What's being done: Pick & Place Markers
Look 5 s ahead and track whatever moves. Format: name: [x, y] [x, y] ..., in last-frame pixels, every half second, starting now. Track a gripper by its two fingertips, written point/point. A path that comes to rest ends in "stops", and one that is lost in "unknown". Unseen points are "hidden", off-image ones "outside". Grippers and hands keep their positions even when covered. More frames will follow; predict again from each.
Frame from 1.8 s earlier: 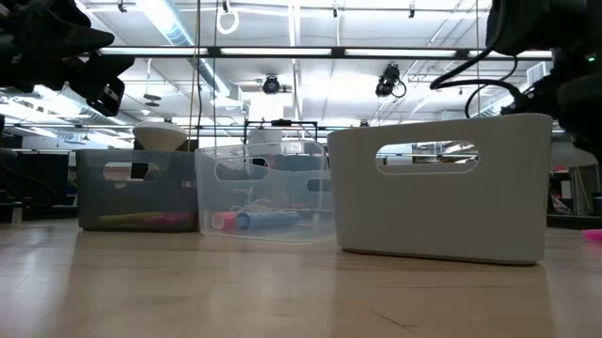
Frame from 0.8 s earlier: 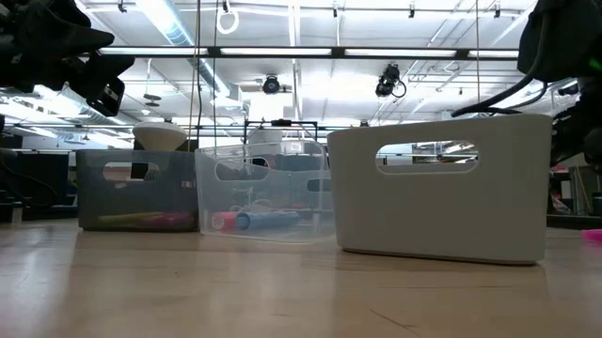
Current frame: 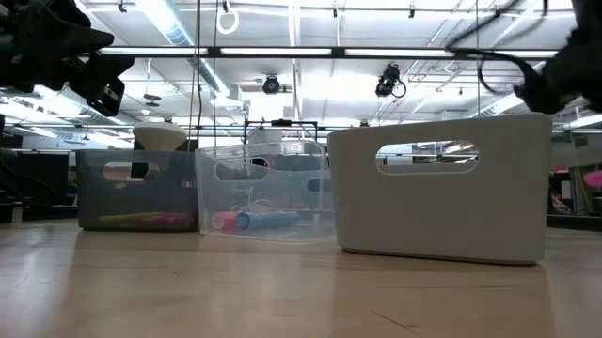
pink marker: [595, 178] [553, 125] [502, 95] hidden hidden hidden hidden hidden hidden hidden hidden
robot's right gripper: outside outside [496, 100]/[499, 100] [452, 178]/[454, 178] [460, 214]/[468, 215] [447, 214]/[475, 215] [404, 205]/[434, 212] [399, 154]/[413, 164] [417, 96]/[409, 108] [447, 104]/[424, 109] [442, 130]/[424, 132]

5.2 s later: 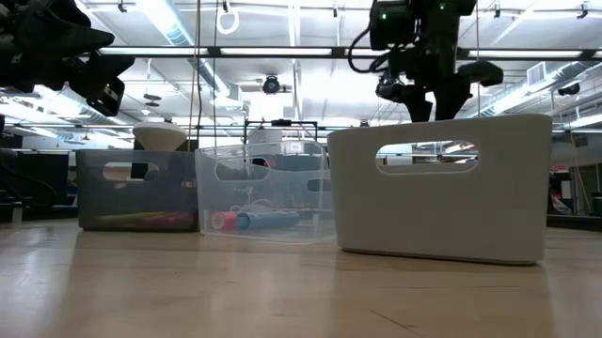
gray-blue marker: hidden hidden hidden hidden hidden hidden hidden [450, 156] [447, 153] [443, 147] [409, 144]
robot's right gripper: [436, 137]/[421, 138] [441, 146]/[428, 147] [449, 151]/[437, 152] [463, 181]/[450, 180] [457, 201]/[444, 201] [459, 222]/[446, 221] [454, 220]/[451, 219] [449, 174]/[445, 174] [448, 138]/[445, 139] [444, 143]/[440, 144] [423, 150]/[418, 152]

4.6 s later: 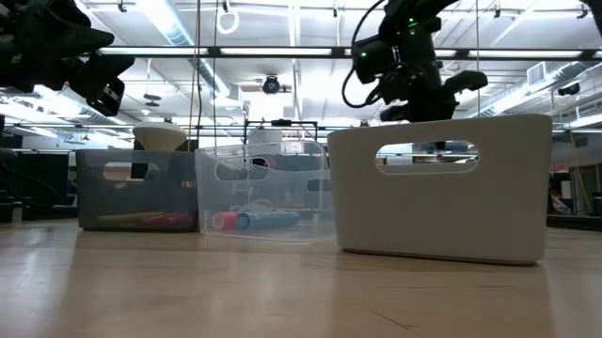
gray-blue marker: [442, 146] [400, 143] [359, 134] [322, 104] [305, 143] [292, 199] [292, 213] [296, 217] [299, 221] stops
robot's right gripper: [441, 146]/[437, 148] [411, 148]/[406, 149] [363, 132]/[358, 133] [328, 102]/[323, 103] [307, 125]/[301, 125] [309, 198]/[303, 198] [310, 212]/[298, 211] [304, 185]/[287, 183] [307, 116]/[294, 115] [336, 95]/[321, 97] [332, 116]/[320, 116]

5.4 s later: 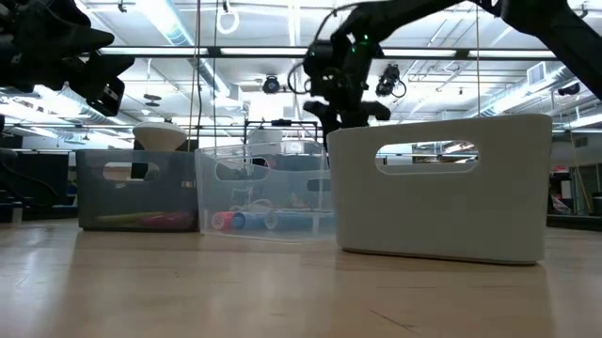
teal marker: hidden hidden hidden hidden hidden hidden hidden [398, 123] [371, 117] [341, 106] [318, 93]
robot's right gripper: [338, 149]/[327, 147] [349, 182]/[338, 179] [354, 204]/[342, 203] [354, 218]/[343, 217] [353, 221]/[349, 220] [358, 187]/[354, 186] [381, 152]/[377, 152] [401, 124]/[397, 124] [386, 119]/[381, 120] [344, 108]/[340, 109] [336, 96]/[329, 98]

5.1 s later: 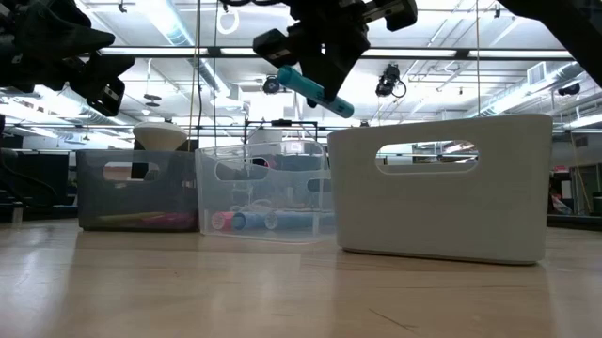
teal marker: [316, 92] [322, 144] [315, 186] [315, 200] [315, 214] [315, 223] stops
robot's right gripper: [333, 98]/[326, 99] [336, 145]/[329, 146] [331, 186]/[322, 186] [326, 161]/[302, 164] [267, 50]/[266, 59] [354, 36]/[356, 42] [425, 87]/[422, 91] [445, 95]/[443, 100] [455, 103]/[454, 109] stops

